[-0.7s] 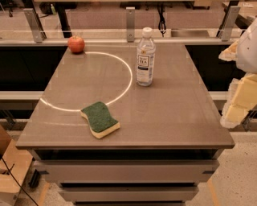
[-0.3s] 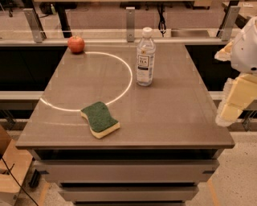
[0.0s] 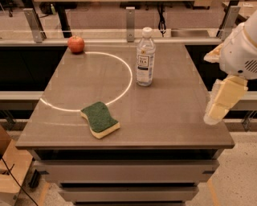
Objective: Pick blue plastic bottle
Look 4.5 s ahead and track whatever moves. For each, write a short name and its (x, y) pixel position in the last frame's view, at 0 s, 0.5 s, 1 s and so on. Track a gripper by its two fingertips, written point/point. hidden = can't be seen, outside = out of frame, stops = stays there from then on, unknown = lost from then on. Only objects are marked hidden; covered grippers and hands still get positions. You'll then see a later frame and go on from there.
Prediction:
clear plastic bottle with white cap: (146, 59) (146, 59) (146, 59) (146, 59) (146, 59) (146, 59) (145, 59) (143, 60) (140, 60) (149, 40)
robot gripper: (209, 121)/(205, 58) (199, 113)/(200, 56) (187, 103)/(193, 49) (173, 92)/(184, 41) (159, 80)/(173, 35) (147, 76)/(159, 36) (138, 70)/(150, 38) (132, 63)/(143, 39) (131, 55)/(139, 39) (138, 36)/(148, 20)

